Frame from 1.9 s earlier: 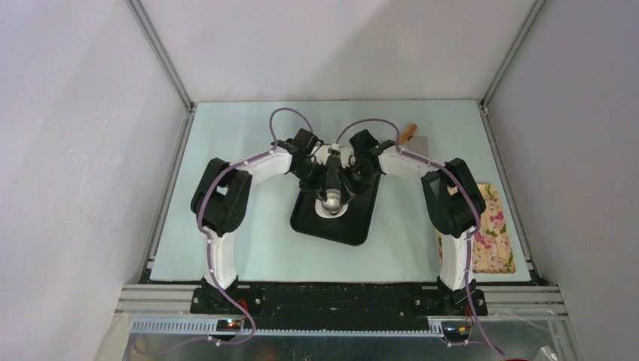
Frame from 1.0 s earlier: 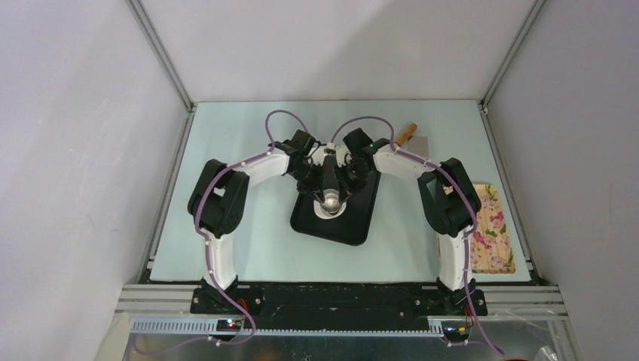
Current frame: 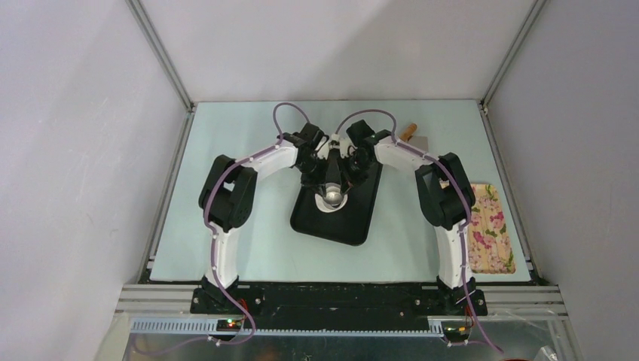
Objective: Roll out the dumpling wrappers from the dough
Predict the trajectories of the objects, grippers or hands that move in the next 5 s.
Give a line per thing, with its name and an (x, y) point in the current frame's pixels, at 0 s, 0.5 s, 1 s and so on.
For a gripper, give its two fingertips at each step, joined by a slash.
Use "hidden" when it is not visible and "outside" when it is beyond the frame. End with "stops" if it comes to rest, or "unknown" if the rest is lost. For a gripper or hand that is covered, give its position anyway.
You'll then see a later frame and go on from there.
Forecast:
robot's left gripper: (325, 196)/(325, 196) (325, 194)/(325, 194) (325, 197)/(325, 197) (332, 196)/(332, 196) (330, 197)/(330, 197) (328, 194)/(328, 194) (326, 190)/(326, 190) (325, 190)/(326, 190) (312, 184)/(326, 186) (291, 179)/(305, 181) (295, 186)/(306, 186)
robot's right gripper: (342, 194)/(342, 194) (342, 193)/(342, 193) (342, 196)/(342, 196) (348, 194)/(348, 194) (346, 195)/(346, 195) (345, 194)/(345, 194) (343, 191)/(343, 191) (343, 193)/(343, 192) (335, 194)/(348, 186) (324, 186)/(339, 170) (326, 208)/(338, 189)

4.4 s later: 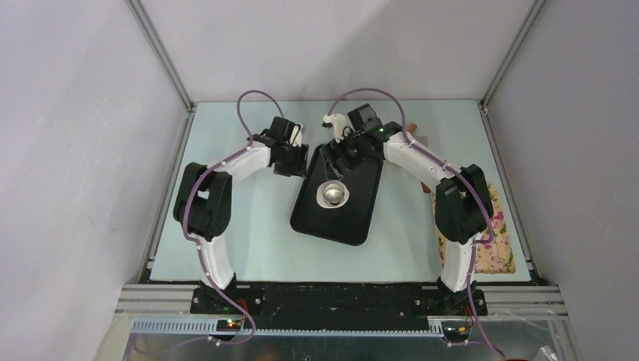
robot's left gripper: (292, 175)/(306, 177) (293, 185)/(305, 186) (298, 185)/(308, 186) stops
robot's right gripper: (327, 179)/(343, 165) (323, 207)/(336, 188) (325, 203)/(337, 183) (328, 202)/(341, 181) (335, 201)/(341, 190) (334, 203)/(343, 190) (333, 205)/(342, 191) (330, 203)/(339, 188) (330, 200)/(338, 183) stops

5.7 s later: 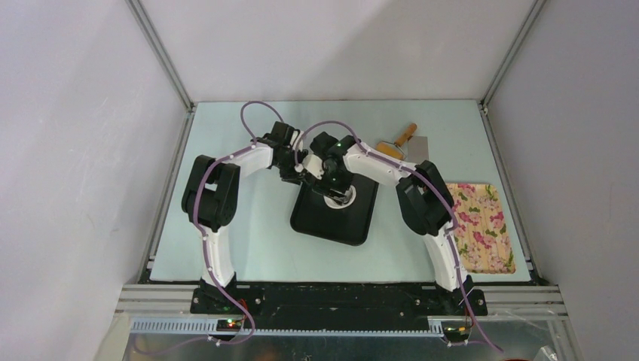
metal ring cutter: (339, 194) (340, 199) (340, 204) (336, 205) (330, 204) (326, 201) (328, 198) (333, 197) stops
flattened white dough: (339, 196) (338, 201) (337, 206) (334, 207) (329, 206) (326, 202) (328, 198) stops
robot's left gripper: (300, 183)/(309, 183) (298, 182)/(307, 182) (298, 182)/(307, 182) (297, 182)/(306, 182) (292, 181)/(301, 181) (289, 182)/(298, 181) (287, 180)/(296, 179) (284, 178)/(294, 177) stops
robot's right gripper: (341, 203)/(347, 188) (342, 208)/(349, 197) (340, 209)/(349, 203) (335, 211)/(346, 205) (327, 210)/(337, 198) (325, 205)/(334, 190) (327, 203)/(337, 188) (340, 204)/(348, 181) (339, 195)/(330, 171) (339, 209)/(327, 188) (339, 208)/(328, 187)

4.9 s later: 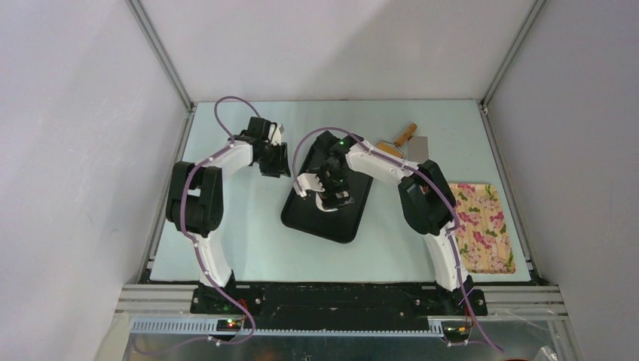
metal ring cutter: (333, 197) (332, 196) (332, 199) (331, 198) (329, 194) (332, 193) (331, 196) (327, 192) (327, 188) (327, 184) (326, 189)
flattened white dough: (332, 198) (331, 198) (331, 199) (330, 199) (329, 196) (332, 194) (331, 196) (327, 192) (326, 190) (324, 187) (324, 192)
robot's right gripper: (339, 208)/(327, 186) (337, 206)/(329, 190) (336, 208)/(331, 191) (332, 208)/(331, 189) (328, 202)/(331, 186) (331, 199)/(337, 183) (336, 202)/(339, 184) (336, 191)/(336, 172) (326, 172)/(333, 158) (322, 185)/(328, 179) (326, 208)/(334, 196)

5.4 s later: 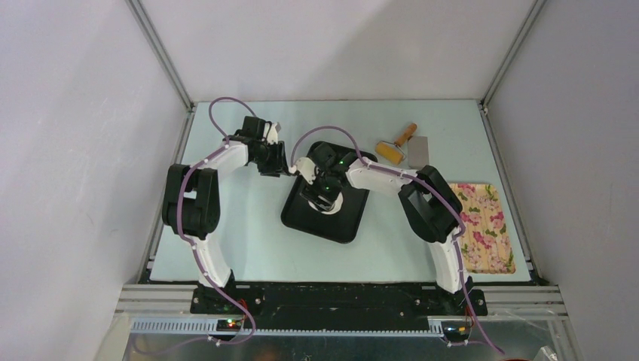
metal ring cutter: (324, 200) (323, 196) (327, 195) (327, 194) (325, 195) (329, 194) (329, 191) (327, 188) (333, 181) (339, 191) (327, 198)
robot's right gripper: (321, 208)/(329, 192) (319, 202)/(328, 185) (323, 196)/(333, 180) (320, 204)/(330, 191) (319, 205)/(330, 192) (325, 200)/(337, 190) (326, 195)/(336, 190) (319, 183)/(326, 184) (329, 185)/(339, 185) (331, 192)/(342, 180) (324, 204)/(333, 188)

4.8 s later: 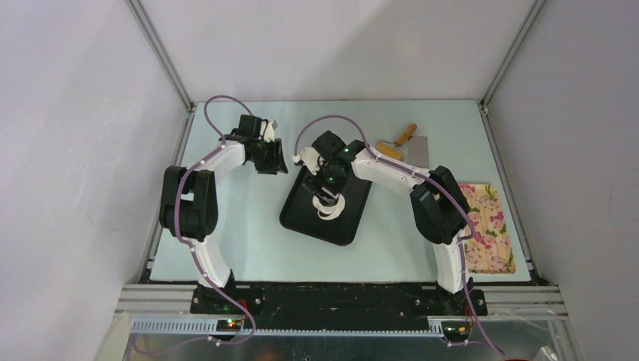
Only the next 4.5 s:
metal ring cutter: (327, 197) (325, 200) (325, 202) (326, 204) (326, 204) (324, 202) (323, 202) (321, 205) (316, 207) (312, 206)
robot's right gripper: (325, 202)/(333, 187) (321, 205)/(329, 188) (323, 206)/(331, 189) (324, 210)/(332, 193) (324, 212)/(332, 196) (322, 210)/(330, 193) (323, 208)/(330, 191) (323, 213)/(329, 194) (320, 213)/(323, 194) (318, 207)/(320, 188)

